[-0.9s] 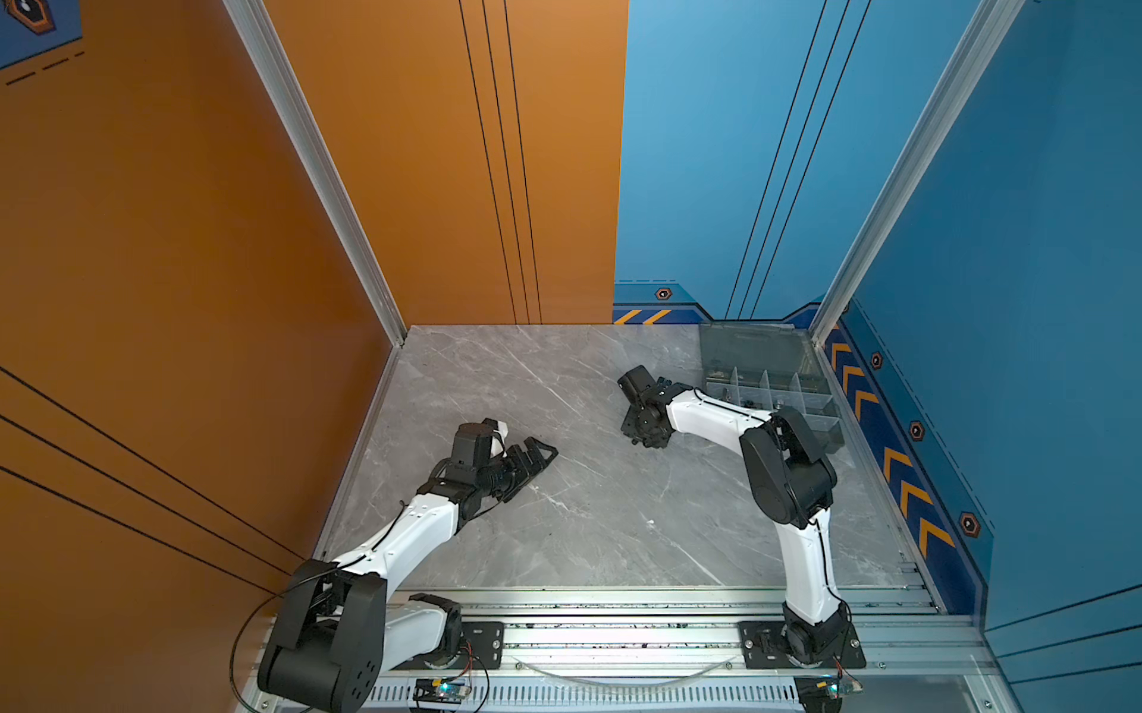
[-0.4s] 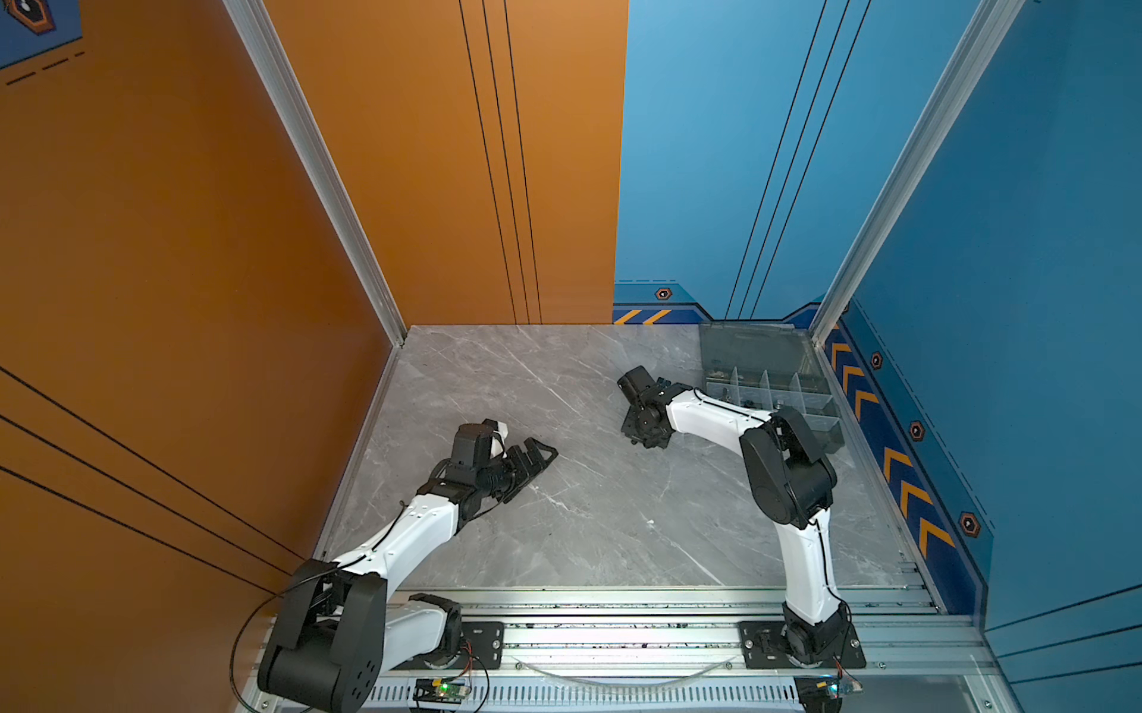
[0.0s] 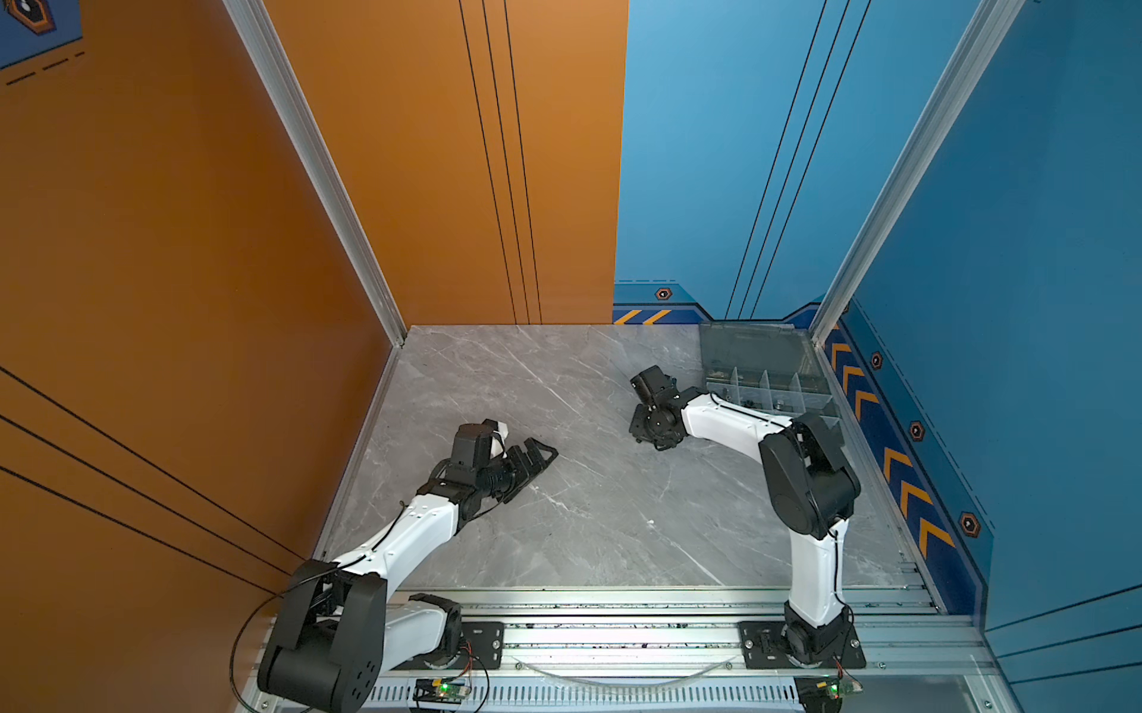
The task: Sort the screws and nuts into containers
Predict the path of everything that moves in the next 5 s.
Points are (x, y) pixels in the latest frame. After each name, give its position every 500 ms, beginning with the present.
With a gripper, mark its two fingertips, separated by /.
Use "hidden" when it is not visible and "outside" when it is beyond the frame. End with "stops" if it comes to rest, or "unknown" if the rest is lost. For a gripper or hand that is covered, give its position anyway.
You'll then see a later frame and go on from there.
robot's left gripper: (530, 476)/(556, 453) (530, 476)/(556, 452) (530, 475)/(556, 452) (530, 475)/(556, 452) (533, 476)/(559, 453) (533, 476)/(559, 453) (534, 475)/(560, 453) (535, 466)/(563, 445) (531, 457)/(564, 441) (513, 439)/(551, 431) (481, 423)/(524, 416)
robot's right gripper: (641, 431)/(649, 434) (705, 402)/(711, 406) (795, 410)/(801, 417) (802, 423)/(807, 430) (801, 424)/(806, 430) (799, 419)/(808, 430) (799, 413)/(811, 427) (798, 402)/(814, 413) (744, 416)/(763, 418) (742, 420)/(763, 420) (740, 425)/(761, 425)

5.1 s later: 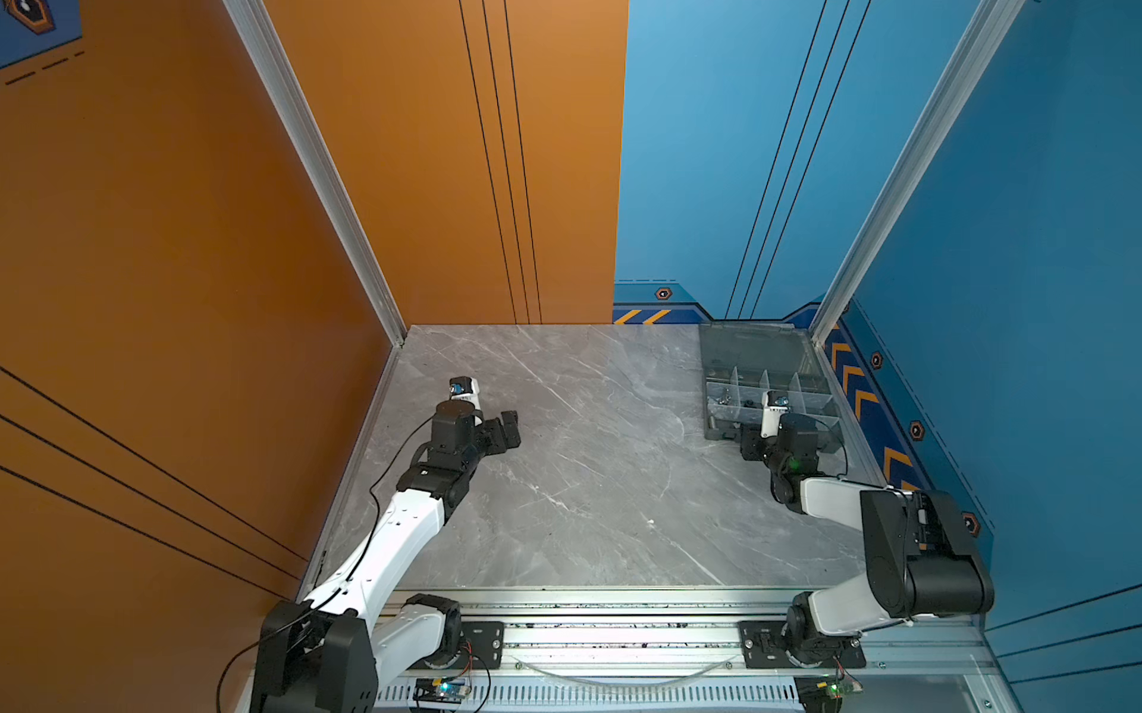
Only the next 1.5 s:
robot's left gripper: (473, 422)/(516, 415) (448, 427)/(492, 422) stops

